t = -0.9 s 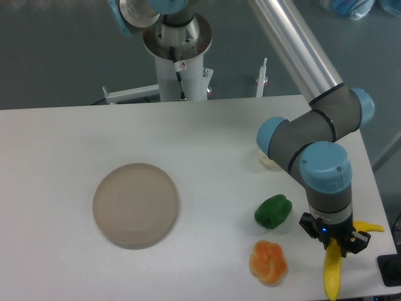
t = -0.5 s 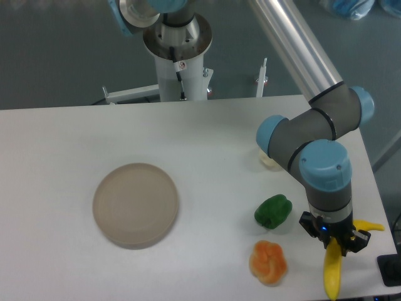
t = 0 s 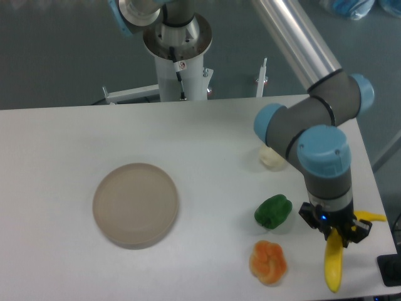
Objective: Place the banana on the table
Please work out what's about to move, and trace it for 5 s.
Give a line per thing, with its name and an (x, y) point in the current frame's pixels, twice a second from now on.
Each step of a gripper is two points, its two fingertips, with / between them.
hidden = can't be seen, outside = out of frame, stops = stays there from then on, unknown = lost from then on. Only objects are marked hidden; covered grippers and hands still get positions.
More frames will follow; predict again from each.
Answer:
yellow banana: (342, 241) (316, 199) (272, 166) (237, 162) (228, 172) (222, 181) (222, 184) (222, 184) (222, 184) (221, 189) (221, 189)
gripper: (345, 245)/(335, 242) (316, 201)/(307, 198) (275, 162)/(267, 159) (233, 161)/(225, 161) (220, 174)/(212, 173) (221, 183)/(214, 183) (222, 186)/(214, 185) (222, 185)/(213, 185) (225, 186)/(211, 185) (234, 190)/(211, 188) (273, 191)/(237, 187)

